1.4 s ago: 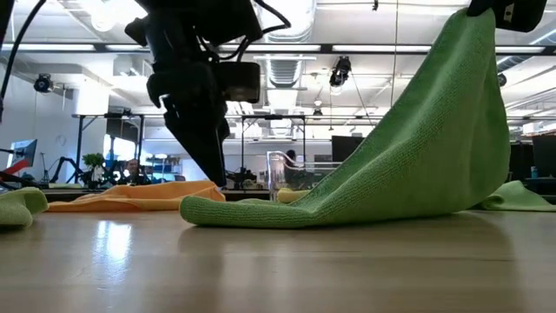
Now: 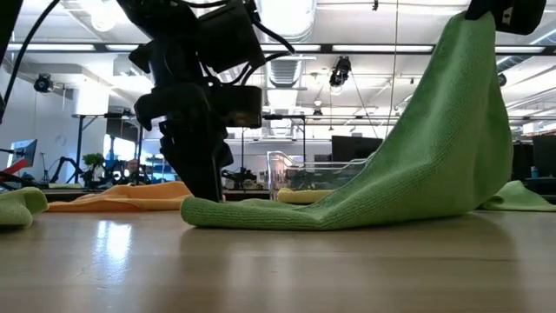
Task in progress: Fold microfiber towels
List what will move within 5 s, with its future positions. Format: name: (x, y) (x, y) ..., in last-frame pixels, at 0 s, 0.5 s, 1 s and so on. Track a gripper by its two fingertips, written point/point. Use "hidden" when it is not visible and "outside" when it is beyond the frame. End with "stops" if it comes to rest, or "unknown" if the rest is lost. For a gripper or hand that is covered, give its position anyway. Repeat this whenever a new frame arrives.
green microfiber towel: (408, 158) (408, 165) (407, 172) (407, 178) (409, 185) (412, 193) (415, 200) (407, 210) stops
robot's left gripper: (215, 211)/(212, 210) (218, 178)/(218, 178) (222, 114)/(222, 114) (254, 123)/(254, 123) (262, 129)/(262, 129) (270, 152)/(270, 152) (265, 177)/(265, 177) (266, 174)/(270, 175) (287, 134)/(292, 127) (279, 194)/(284, 189) (251, 209)/(256, 211)
robot's right gripper: (471, 22)/(471, 22) (505, 5)/(505, 5) outside outside outside outside outside outside outside outside outside

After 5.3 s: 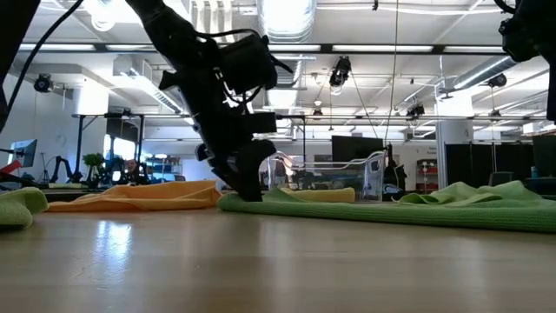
green microfiber towel: (405, 211) (405, 211) (405, 211) (402, 212) (387, 213) (376, 216) (366, 218) (356, 220) (317, 225) (219, 235) (169, 240)
robot's left gripper: (251, 197)/(257, 199) (333, 115)/(340, 106) (378, 147)/(388, 139) (366, 201)/(376, 198) (302, 221)/(303, 224) (216, 197)/(203, 199) (358, 128)/(367, 119) (335, 199)/(343, 194) (265, 237)/(261, 240) (153, 238)/(121, 246) (144, 130)/(117, 127)
robot's right gripper: outside outside (538, 112)/(543, 117) (521, 109)/(526, 115) (511, 116)/(517, 122) (502, 133)/(508, 139) (497, 130)/(502, 136) (497, 130)/(502, 136) (492, 125)/(498, 131) (457, 68)/(462, 80) outside

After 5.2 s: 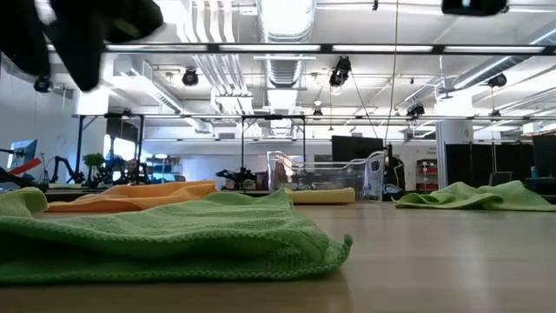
green microfiber towel: (169, 240) (169, 240) (169, 240) (169, 240) (173, 240) (184, 241) (195, 237) (188, 194) (181, 151) (179, 122) (196, 146)
robot's left gripper: (86, 82)/(46, 71) (29, 25)/outside (4, 91)/outside outside (16, 203)/outside (34, 248)/outside (54, 276)/(17, 295) (57, 261)/(56, 261) (35, 98)/(35, 98) (95, 71)/(95, 71) (174, 119)/(174, 119)
robot's right gripper: outside outside outside outside/(292, 33) (258, 140)/(257, 158) (272, 252)/(269, 240) (275, 266)/(278, 258) (263, 209)/(263, 209) (223, 40)/(223, 40) (237, 31)/(237, 31) (269, 120)/(269, 120)

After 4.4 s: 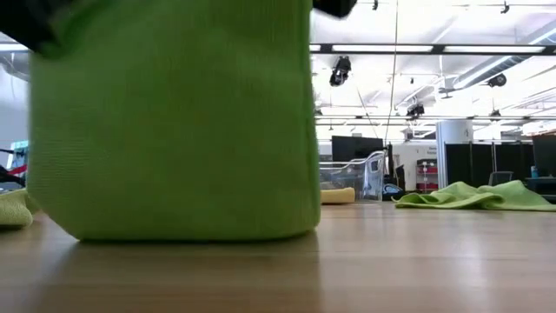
green microfiber towel: (175, 117) (192, 141) (209, 164) (226, 188) (227, 193) (230, 196) (224, 207) stops
robot's left gripper: (64, 49)/(64, 49) (165, 114)/(165, 114) (188, 128)/(188, 128) (202, 140)/(202, 140) (208, 150)/(208, 150) (211, 148)/(208, 151) (212, 140)/(208, 145) (197, 126)/(191, 128) (166, 121)/(156, 121) (159, 123)/(136, 120) (159, 143)/(121, 144)
robot's right gripper: outside (259, 111)/(260, 111) (280, 138)/(280, 138) (293, 152)/(293, 152) (293, 168)/(293, 168) (294, 168)/(294, 168) (284, 161)/(287, 161) (316, 111)/(319, 114) (385, 106)/(385, 112) (364, 75)/(360, 94) (322, 112)/(320, 126)

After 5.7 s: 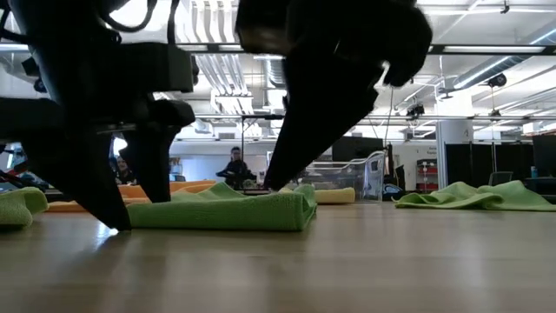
green microfiber towel: (222, 210) (226, 211) (233, 179) (241, 148) (248, 116) (234, 99) (277, 93) (297, 94) (307, 104) (314, 115) (313, 121)
robot's left gripper: (163, 206)/(126, 225) (169, 226)/(140, 247) (182, 234)/(180, 236) (194, 182)/(193, 182) (212, 27)/(211, 27) (241, 16)/(241, 16) (270, 37)/(270, 37) (279, 43)/(280, 43) (300, 64)/(300, 64) (304, 79)/(304, 79) (300, 94)/(300, 94)
robot's right gripper: (273, 183)/(275, 182) (281, 227)/(285, 216) (281, 225)/(284, 217) (289, 166)/(290, 166) (293, 26)/(293, 27) (301, 16)/(301, 16) (307, 35)/(308, 35) (314, 48)/(314, 49) (319, 64)/(319, 64) (325, 74)/(325, 74) (321, 87)/(321, 87)

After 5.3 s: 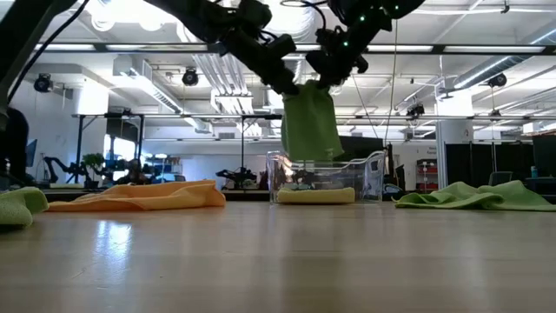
green microfiber towel: (310, 123) (311, 133) (312, 144) (313, 149) (314, 151) (316, 151) (315, 155) (333, 173) (338, 180) stops
robot's left gripper: (296, 91)/(296, 91) (293, 105)/(293, 105) (292, 122)/(292, 122) (295, 123)/(295, 123) (292, 133)/(292, 134) (294, 134)/(294, 134) (293, 141)/(293, 141) (288, 147)/(288, 147) (291, 136)/(291, 137) (266, 116)/(266, 116) (230, 120)/(230, 120)
robot's right gripper: (318, 89)/(318, 88) (317, 98)/(317, 98) (324, 120)/(324, 120) (336, 133)/(336, 133) (340, 144)/(340, 144) (344, 150)/(344, 150) (345, 150)/(345, 150) (348, 152)/(349, 152) (343, 147)/(347, 150) (338, 119)/(343, 123) (355, 111)/(359, 116)

